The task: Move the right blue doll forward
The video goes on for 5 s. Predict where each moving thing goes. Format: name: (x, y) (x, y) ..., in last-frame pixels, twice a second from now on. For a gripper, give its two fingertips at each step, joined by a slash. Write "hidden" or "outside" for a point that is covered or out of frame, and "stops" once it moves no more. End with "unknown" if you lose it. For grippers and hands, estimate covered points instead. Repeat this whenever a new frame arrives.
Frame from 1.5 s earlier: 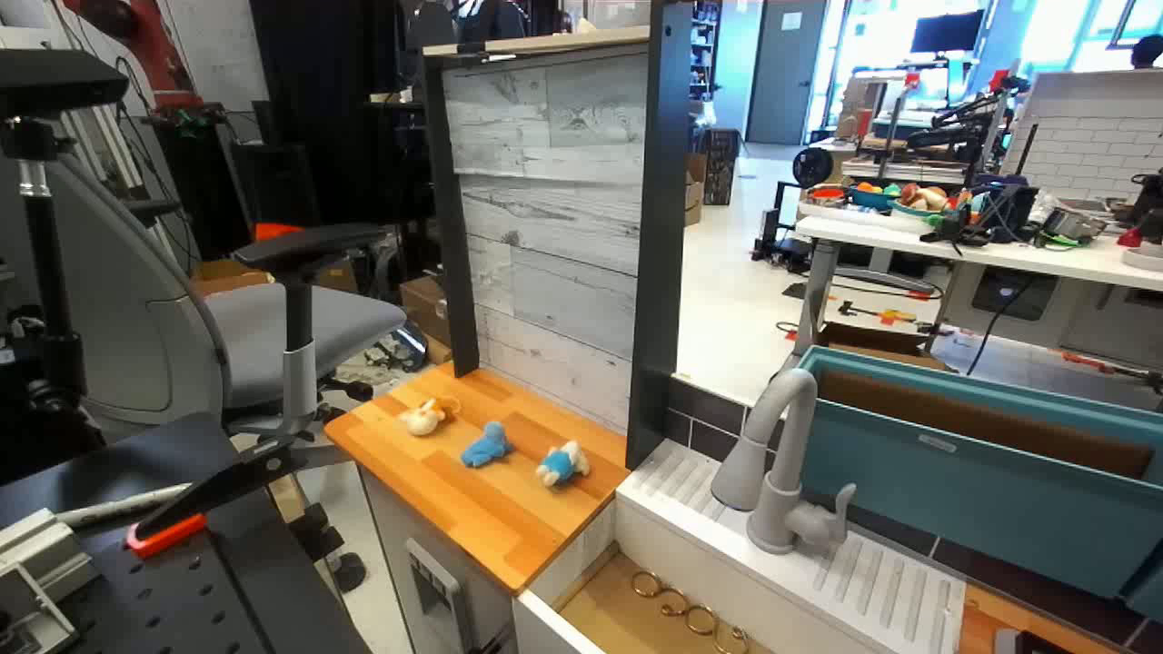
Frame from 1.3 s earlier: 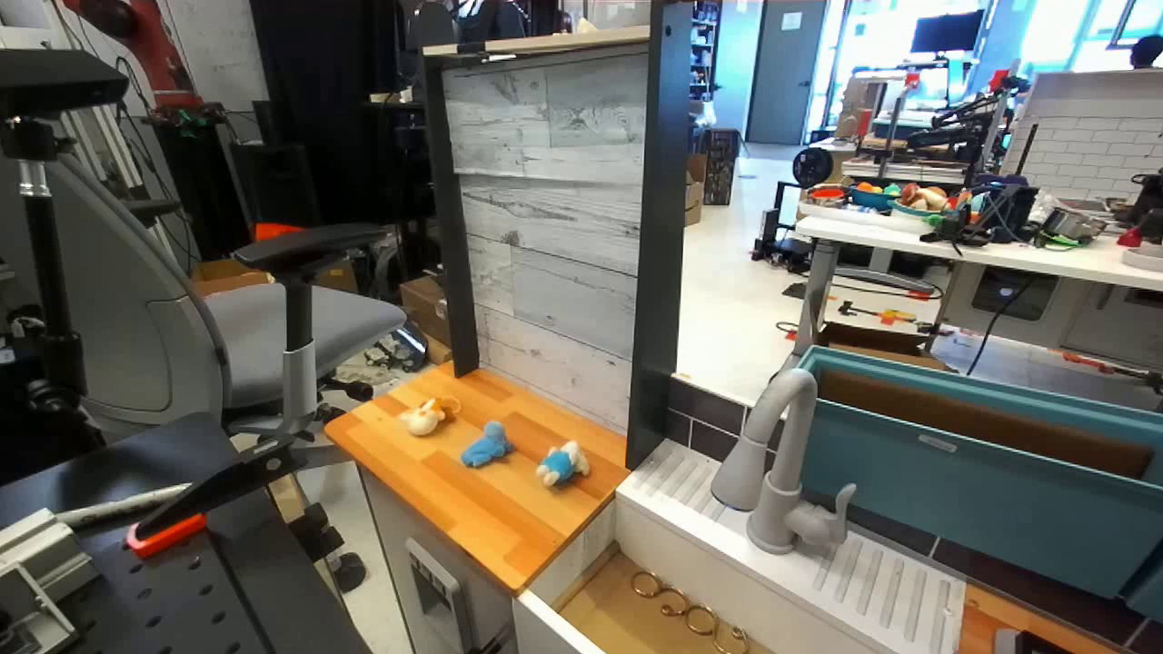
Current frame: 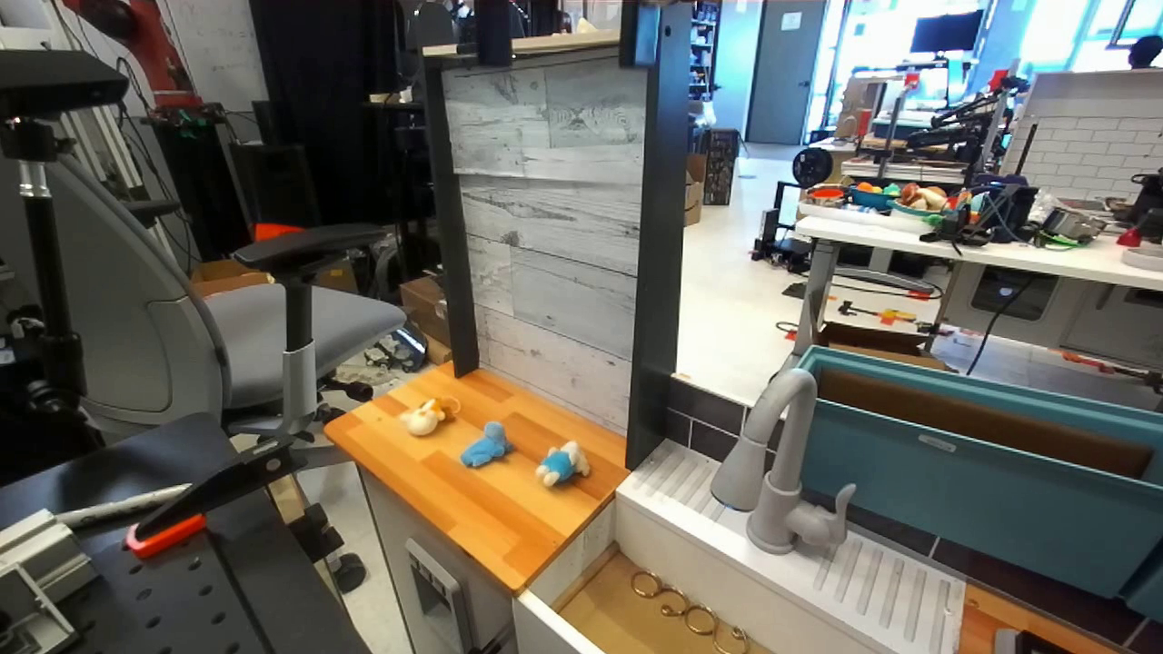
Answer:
blue and white plush doll: (563, 465) (563, 465) (563, 465) (563, 465) (563, 465) (562, 464) (562, 462) (563, 460) (554, 467) (542, 477) (531, 487)
gripper: (625, 77)/(501, 75) (605, 308)/(526, 276) (609, 447)/(539, 414) (601, 475)/(538, 446) (595, 480)/(535, 453) (580, 482)/(544, 468) (565, 474)/(559, 472) (564, 477)/(558, 475) (550, 497)/(543, 494) (536, 481)/(529, 477) (523, 508)/(516, 504)

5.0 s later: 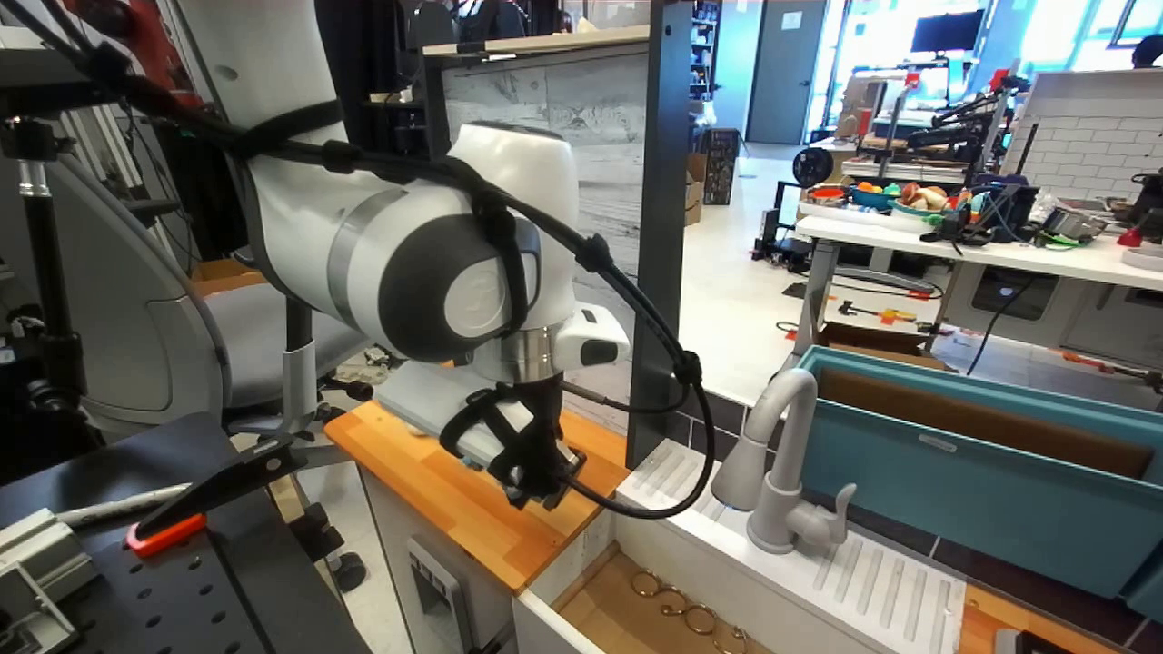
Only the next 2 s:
blue and white plush doll: (531, 487) (520, 496) (514, 500) stops
gripper: (523, 508)/(516, 504) (518, 519)/(511, 515) (511, 526)/(505, 522) (522, 522)/(495, 508) (540, 510)/(481, 482)

